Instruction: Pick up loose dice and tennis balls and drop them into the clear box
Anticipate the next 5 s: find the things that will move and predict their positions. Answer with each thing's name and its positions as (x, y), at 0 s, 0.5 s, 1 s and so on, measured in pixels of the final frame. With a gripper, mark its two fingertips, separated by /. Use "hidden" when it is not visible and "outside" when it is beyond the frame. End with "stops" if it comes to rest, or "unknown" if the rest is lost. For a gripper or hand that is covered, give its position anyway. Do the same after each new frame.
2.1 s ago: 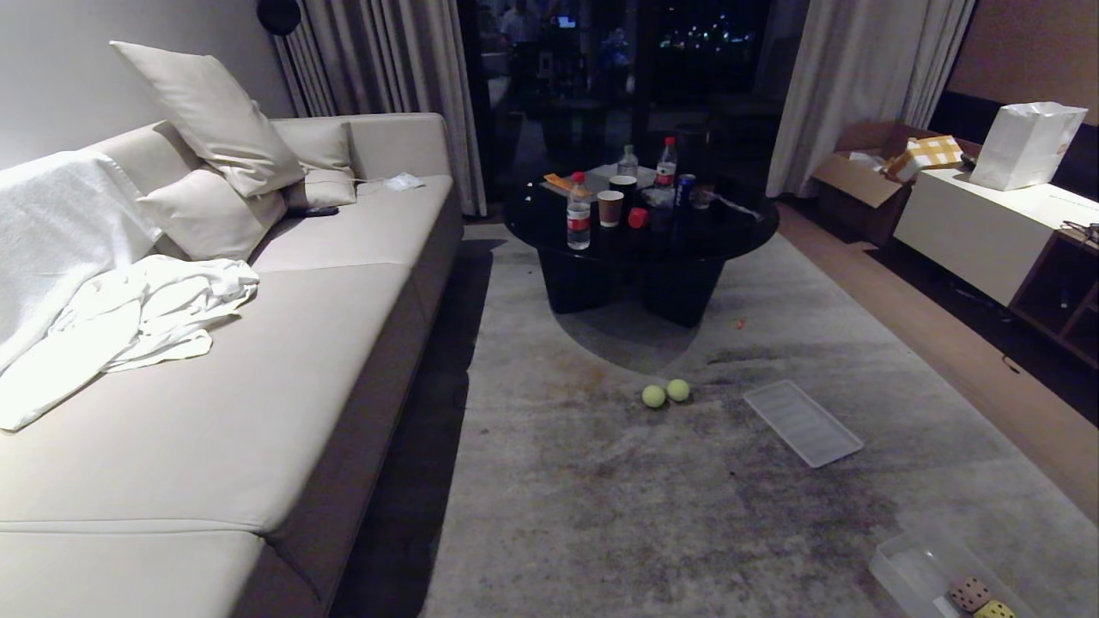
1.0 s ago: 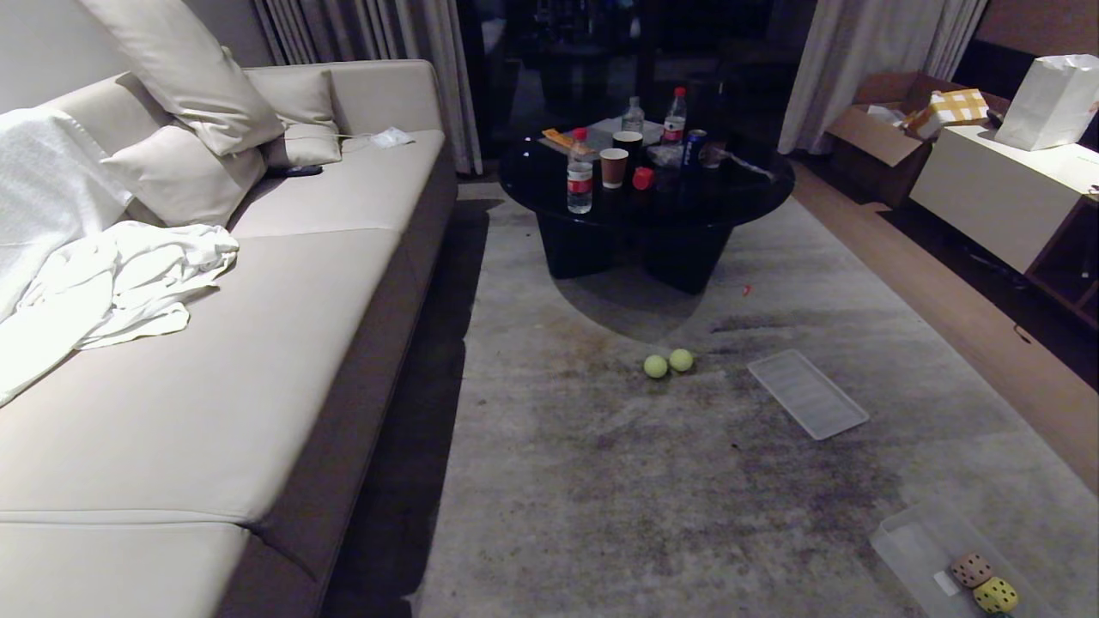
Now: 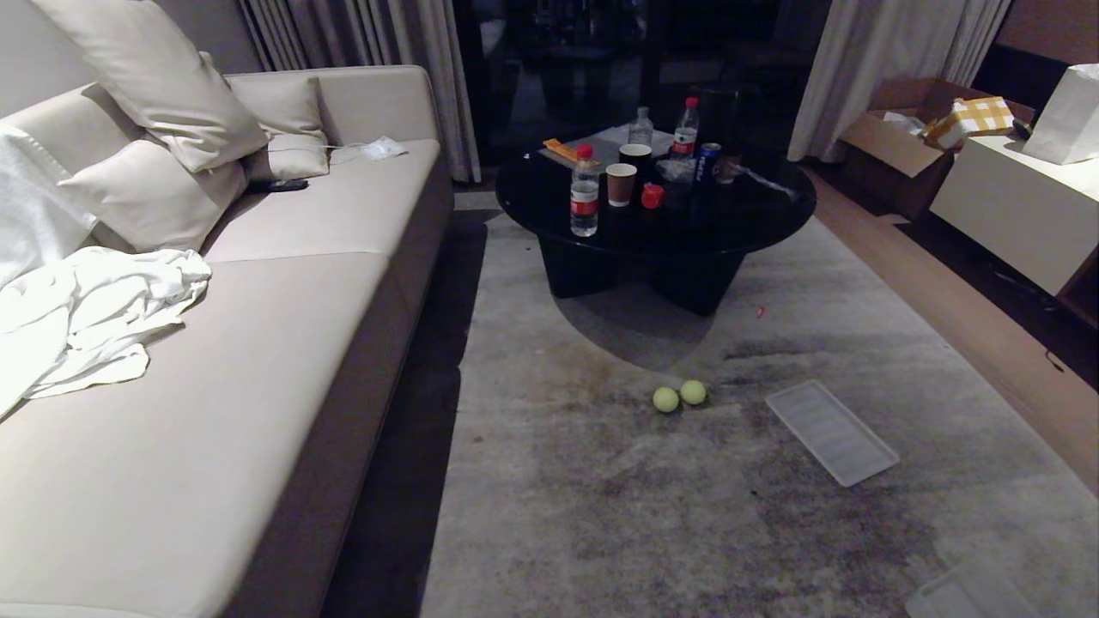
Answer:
yellow tennis ball: (694, 391) (704, 422) (717, 458) (730, 495) (736, 513) (738, 501) (741, 479) (745, 456) (753, 433) (761, 411) (768, 393)

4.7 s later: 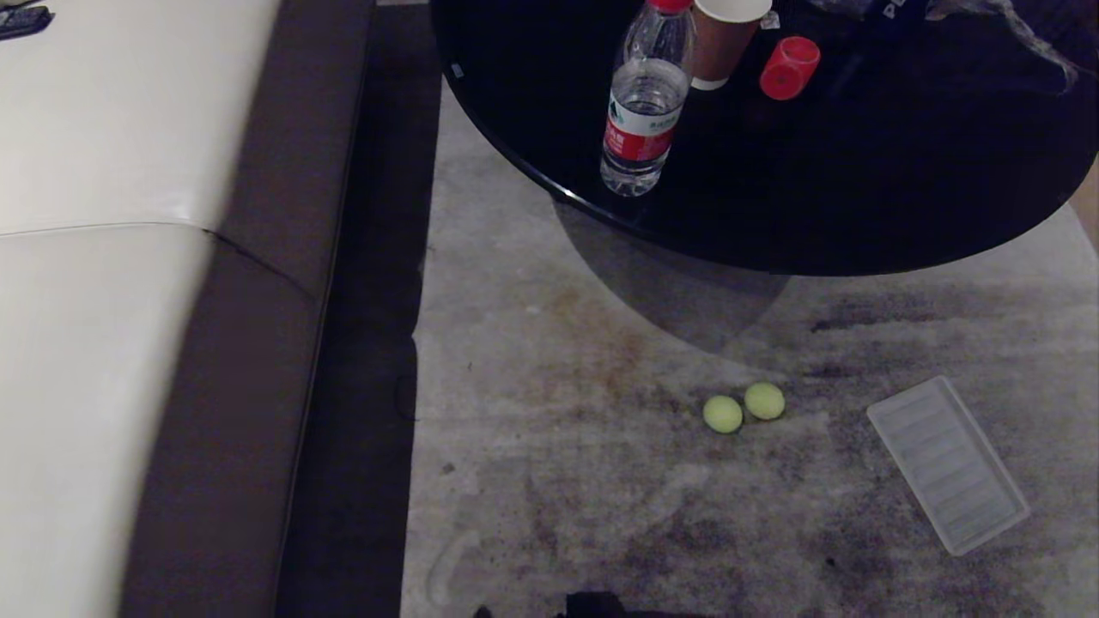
yellow tennis ball: (764, 400) (772, 386) (780, 373) stops
robot's right gripper: outside outside outside outside (1091, 501)/(1093, 501) (891, 410)/(892, 410) (806, 391)/(841, 398) (800, 393)/(855, 411) (777, 373)/(831, 398) (765, 355)/(816, 380) (760, 357)/(808, 379)

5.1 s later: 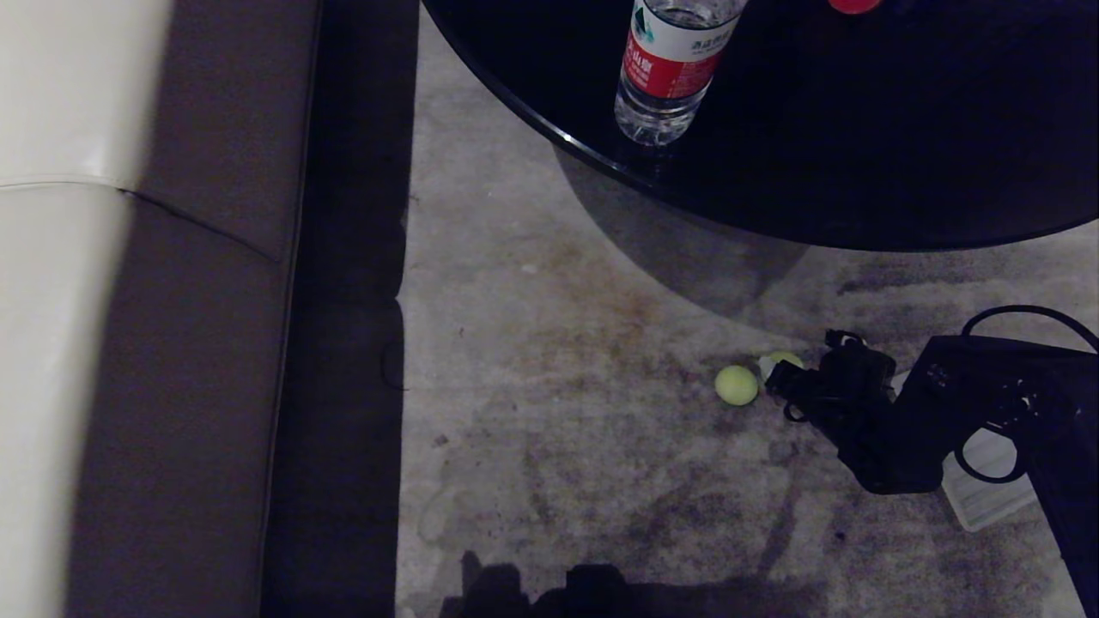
yellow tennis ball: (781, 371) (791, 377) (834, 410) (973, 522) (1075, 604) hidden hidden hidden hidden hidden hidden
robot's right gripper: (765, 359)/(802, 376) (771, 367)/(802, 377) (807, 384)/(846, 392) (937, 449)/(994, 453) outside outside stops

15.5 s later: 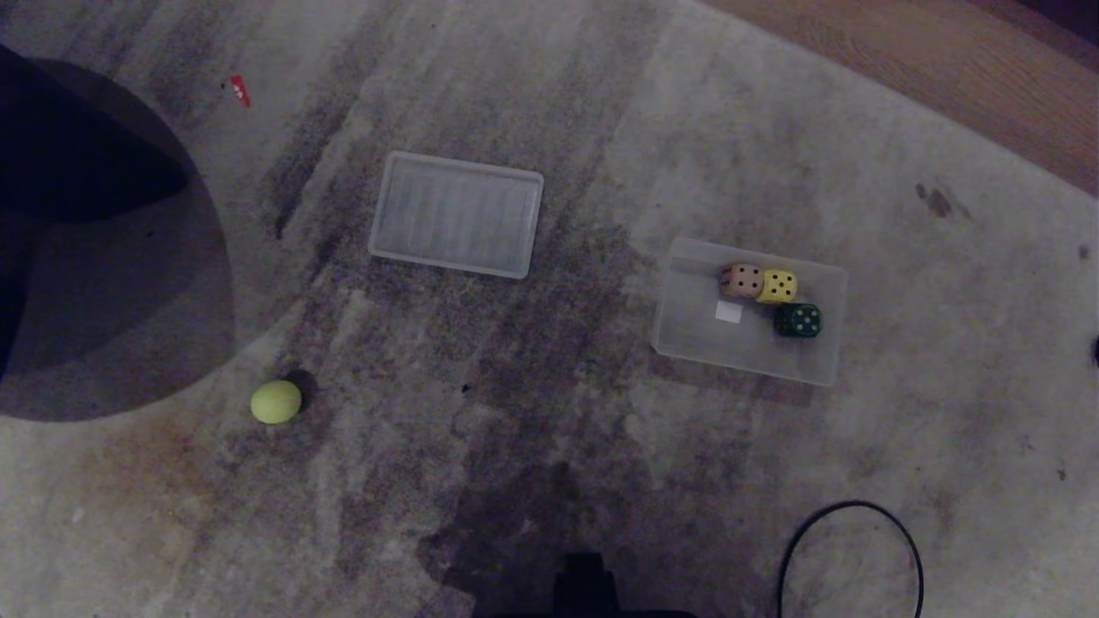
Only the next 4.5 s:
yellow tennis ball: hidden hidden hidden hidden (931, 390) (810, 298) (771, 296) (735, 294) stops
robot's right gripper: outside outside outside (1084, 531)/outside (897, 354)/(938, 377) (796, 282)/(818, 306) (781, 304)/(819, 333) (806, 307)/(853, 342) (899, 366)/(935, 392) (1075, 575)/(1076, 575)

